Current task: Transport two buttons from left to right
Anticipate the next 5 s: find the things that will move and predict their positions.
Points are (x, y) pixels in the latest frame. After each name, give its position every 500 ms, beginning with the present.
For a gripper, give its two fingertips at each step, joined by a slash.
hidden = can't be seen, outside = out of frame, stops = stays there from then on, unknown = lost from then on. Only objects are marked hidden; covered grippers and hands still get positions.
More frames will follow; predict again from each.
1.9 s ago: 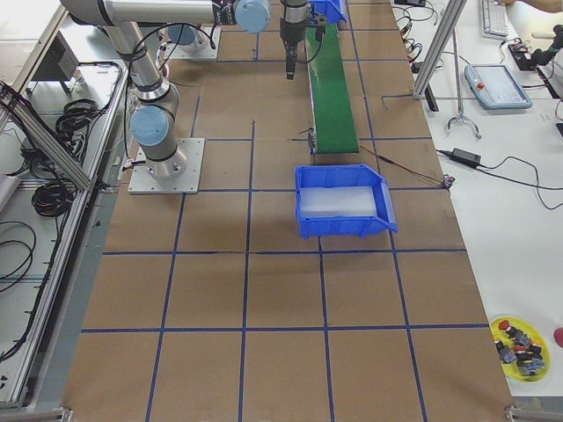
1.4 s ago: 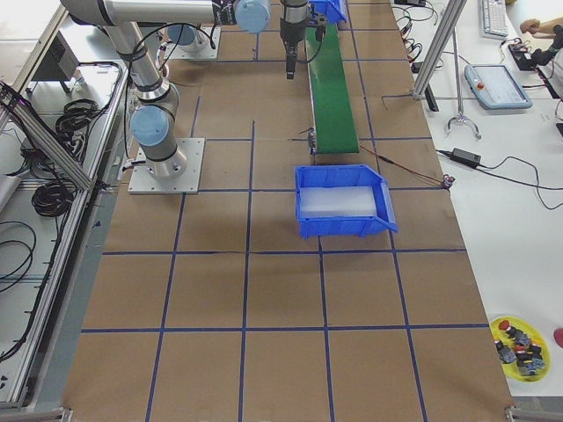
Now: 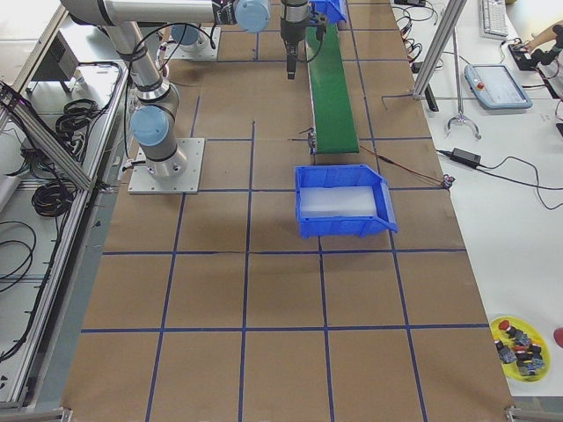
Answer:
robot's left gripper: outside outside outside outside outside/(292, 3) (295, 2)/(294, 10) (296, 6)/(294, 14) (295, 8)/(294, 14) (299, 0)/(298, 4) outside outside

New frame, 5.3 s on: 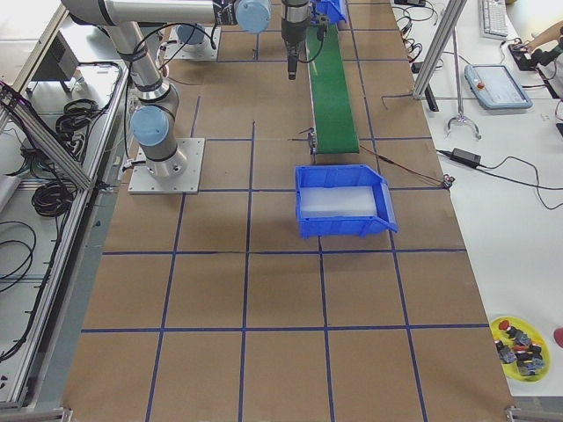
yellow-capped push button: hidden (325, 32) (324, 34) (324, 37) (325, 40) (325, 44) (325, 48) (325, 51) (325, 54) (326, 57) (327, 61)
robot's left gripper: outside/(317, 0) (321, 23)/(322, 28) (320, 35)/(320, 41) (320, 34)/(321, 40) (326, 15)/(329, 27) outside outside outside outside outside/(312, 9) (311, 5)/(311, 14)

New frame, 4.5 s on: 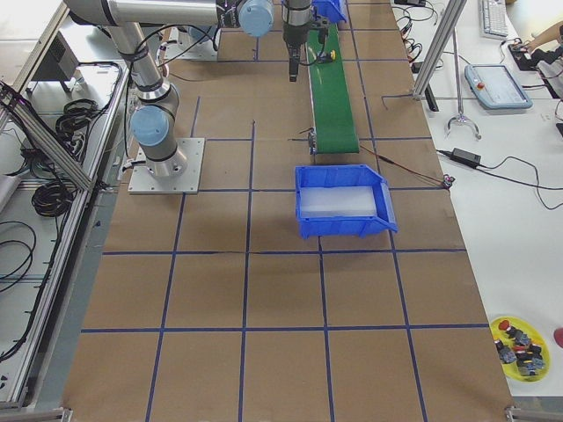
yellow-capped push button: (326, 57) (327, 61) (327, 64) (328, 67) (328, 69) (329, 72) (329, 75) (330, 79) (330, 83) (331, 87) (331, 91)
robot's left gripper: outside/(312, 8) (311, 5)/(311, 13) (313, 5)/(313, 14) (314, 6)/(314, 10) outside outside outside (316, 10)/(318, 14) (318, 22)/(320, 26) (318, 28)/(320, 32) (321, 20)/(325, 29)
robot's right gripper: (294, 64)/(293, 81) (294, 64)/(293, 81) (294, 64)/(293, 82) (294, 64)/(293, 81) (296, 66)/(295, 83) (302, 70)/(302, 88) (311, 75)/(311, 92) (321, 80)/(321, 98) (327, 85)/(327, 102) (328, 87)/(329, 104) (329, 90)/(329, 107)

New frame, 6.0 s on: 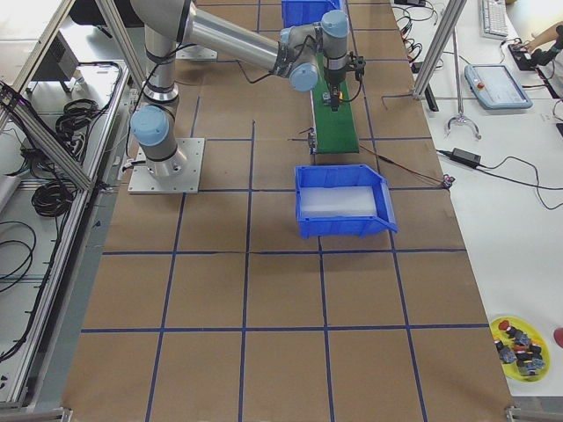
yellow-capped push button: (333, 98) (333, 101) (334, 105) (334, 108) (335, 111) (339, 117) (346, 130) (342, 153) (331, 181) (324, 201) (322, 203)
robot's right gripper: (335, 92)/(335, 110) (335, 94)/(335, 112) (333, 97)/(333, 114) (331, 99)/(332, 116) (332, 106)/(332, 122) (335, 115)/(335, 122) (342, 115)/(343, 123) (337, 156)/(340, 166) (328, 183)/(331, 193) (320, 200)/(322, 209) (318, 202)/(320, 212)

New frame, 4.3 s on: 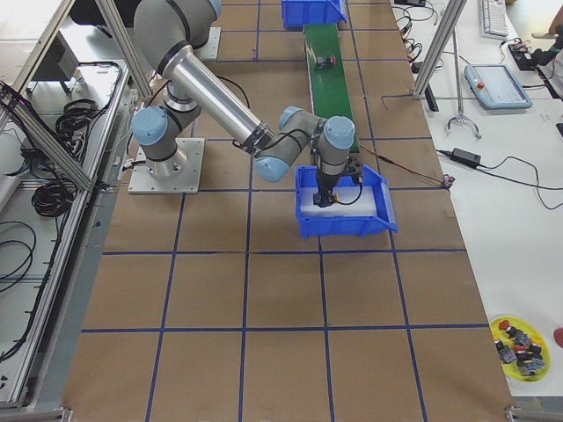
red-capped push button: (325, 62) (326, 64) (326, 67) (327, 70) (327, 73) (328, 76) (329, 79) (329, 82) (330, 85) (330, 88) (331, 92)
robot's right gripper: (322, 195)/(325, 205) (318, 202)/(320, 212) (318, 197)/(322, 215) (323, 190)/(327, 212) (339, 163)/(342, 185) (342, 122)/(343, 142) (332, 88)/(332, 106) (326, 79)/(327, 96) (326, 75)/(326, 93) (326, 78)/(325, 96) (330, 89)/(328, 106)

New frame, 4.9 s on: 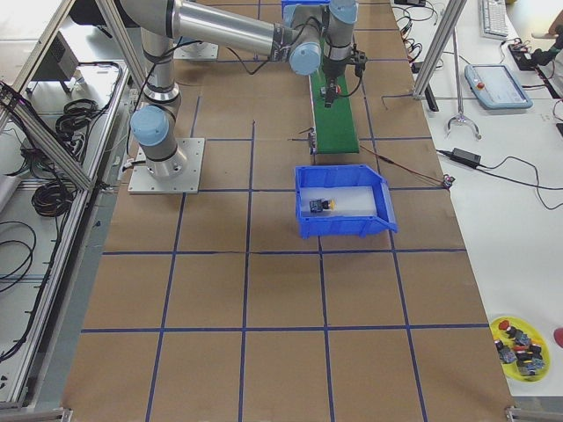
red-capped push button: (331, 91) (331, 95) (331, 98) (332, 102) (333, 106) (333, 111) (337, 112) (345, 110) (352, 108) (356, 132) (359, 170)
robot's right gripper: (328, 88)/(327, 105) (332, 89)/(331, 106) (332, 92)/(331, 108) (334, 95)/(332, 111) (333, 98)/(332, 115) (332, 102)/(330, 118) (330, 109)/(329, 123) (330, 113)/(330, 120) (346, 104)/(347, 113) (354, 145)/(356, 155) (356, 182)/(358, 192)

